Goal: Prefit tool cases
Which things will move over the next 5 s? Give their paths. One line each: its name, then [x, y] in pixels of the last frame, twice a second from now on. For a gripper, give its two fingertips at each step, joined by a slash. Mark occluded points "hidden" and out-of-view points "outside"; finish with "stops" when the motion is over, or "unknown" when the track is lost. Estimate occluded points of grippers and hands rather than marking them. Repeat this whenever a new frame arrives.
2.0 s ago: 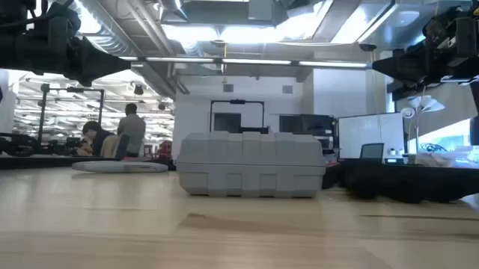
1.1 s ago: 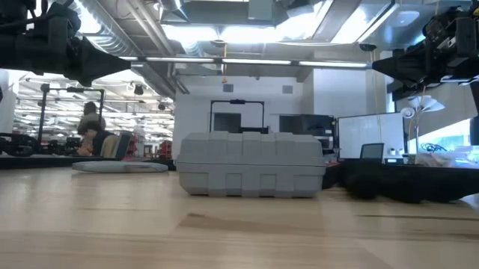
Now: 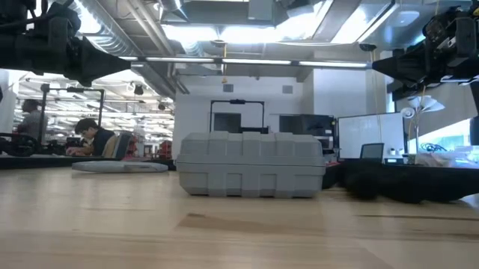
gray plastic tool case: [251, 164] [251, 164] [251, 164] [251, 164] [251, 164] [250, 164] [248, 164] [245, 164] [245, 164] [241, 163] [214, 137]
robot's left gripper: [130, 65]/[130, 65] [130, 65]/[130, 65] [130, 65]/[130, 65] [145, 16]/[145, 16] [176, 33]/[176, 33] [194, 38]/[194, 38] [166, 108]/[166, 108] [160, 162]/[160, 162] [176, 181]/[176, 181] [186, 189]/[186, 189] [179, 196]/[179, 196]
robot's right gripper: [371, 69]/[371, 69] [371, 69]/[371, 69] [371, 69]/[371, 69] [371, 69]/[371, 69] [371, 66]/[371, 66] outside [341, 114]/[341, 114] [289, 179]/[289, 179] [294, 184]/[294, 184] [284, 182]/[284, 182] [272, 137]/[272, 137]

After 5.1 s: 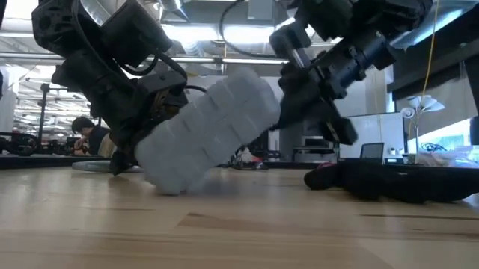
gray plastic tool case: [207, 131] [207, 118] [207, 118] [211, 118] [235, 121] [263, 137] [257, 164] [257, 164] [260, 164] [262, 164] [256, 164]
robot's left gripper: [179, 196]/[179, 196] [191, 188]/[191, 188] [180, 174]/[180, 174] [164, 160]/[164, 160] [197, 188]/[197, 188] [210, 175]/[210, 175] [194, 127]/[194, 127] [206, 139]/[206, 139] [222, 141]/[222, 141] [218, 144]/[218, 144] [174, 180]/[174, 180]
robot's right gripper: [266, 127]/[266, 127] [245, 103]/[245, 103] [245, 105]/[245, 105] [245, 104]/[245, 104] [243, 100]/[243, 100] [240, 107]/[240, 107] [253, 110]/[253, 111] [272, 133]/[272, 133] [270, 136]/[270, 136] [268, 137]/[268, 137] [264, 142]/[264, 142]

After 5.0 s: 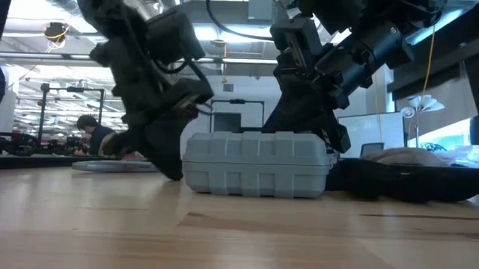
robot's left gripper: [174, 180]/[174, 180] [207, 112]/[209, 108] [208, 118]/[206, 110] [215, 120]/[198, 122] [219, 145]/[201, 152] [223, 138]/[206, 145] [231, 139]/[214, 146] [219, 152]/[200, 159] [232, 123]/[212, 132] [206, 125]/[191, 129] [180, 169]/[180, 169]
robot's right gripper: [264, 142]/[264, 142] [263, 145]/[263, 145] [260, 142]/[260, 142] [263, 140]/[263, 140] [263, 140]/[263, 140] [260, 138]/[260, 138] [260, 138]/[260, 138] [262, 137]/[262, 137] [265, 135]/[265, 135] [293, 127]/[293, 127] [335, 158]/[335, 158]

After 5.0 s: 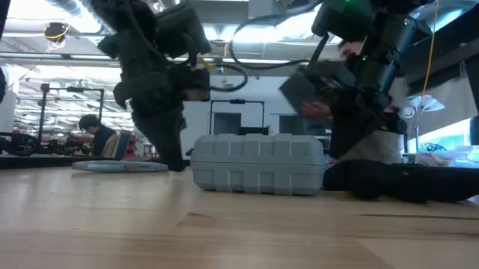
gray plastic tool case: [258, 164] [251, 164] [281, 164] [279, 164] [278, 164] [278, 164] [278, 164] [272, 164] [260, 163] [247, 163] [231, 163]
robot's left gripper: [180, 169]/[180, 169] [203, 165]/[203, 165] [204, 169]/[204, 169] [191, 128]/[191, 128] [191, 116]/[191, 116] [202, 116]/[202, 116] [198, 121]/[198, 121] [181, 130]/[181, 130] [180, 128]/[180, 128] [189, 130]/[189, 130] [182, 131]/[184, 129]
robot's right gripper: [335, 158]/[335, 158] [316, 173]/[316, 173] [305, 168]/[305, 168] [292, 123]/[292, 123] [283, 128]/[283, 128] [282, 118]/[282, 118] [296, 128]/[296, 128] [298, 141]/[298, 141] [280, 143]/[280, 143] [261, 143]/[261, 143] [262, 145]/[262, 145]

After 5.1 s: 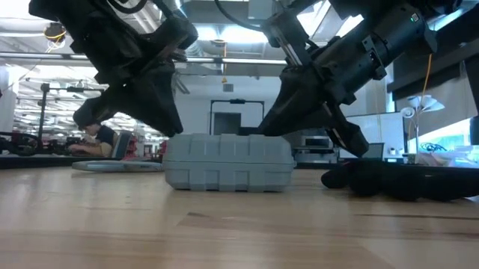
robot's left gripper: [177, 134]/[181, 131] [181, 139]/[187, 134] [178, 152]/[184, 148] [187, 156]/[187, 155] [197, 129]/[198, 128] [198, 137]/[198, 137] [197, 137]/[204, 131] [189, 144]/[196, 139] [178, 147]/[187, 142] [186, 143]/[194, 138] [188, 152]/[197, 147]

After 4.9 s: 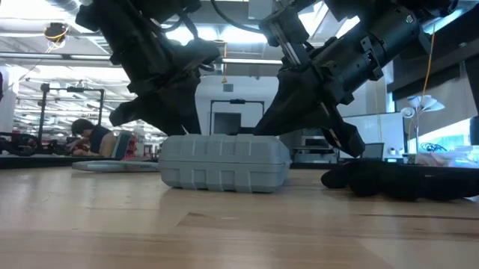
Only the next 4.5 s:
gray plastic tool case: [225, 164] [229, 164] [235, 164] [234, 163] [235, 164] [242, 164] [256, 164] stops
robot's left gripper: [190, 144]/[199, 139] [189, 158]/[198, 153] [201, 162]/[201, 162] [191, 168]/[191, 168] [191, 175]/[191, 175] [196, 174]/[196, 174] [203, 176]/[203, 176] [208, 177]/[208, 177] [163, 188]/[164, 188] [185, 136]/[185, 136]
robot's right gripper: [257, 144]/[257, 144] [258, 144]/[258, 144] [257, 144]/[257, 144] [254, 141]/[254, 141] [262, 141]/[262, 141] [243, 137]/[243, 137] [233, 150]/[233, 150] [252, 170]/[252, 170] [247, 173]/[247, 173] [244, 171]/[244, 171]

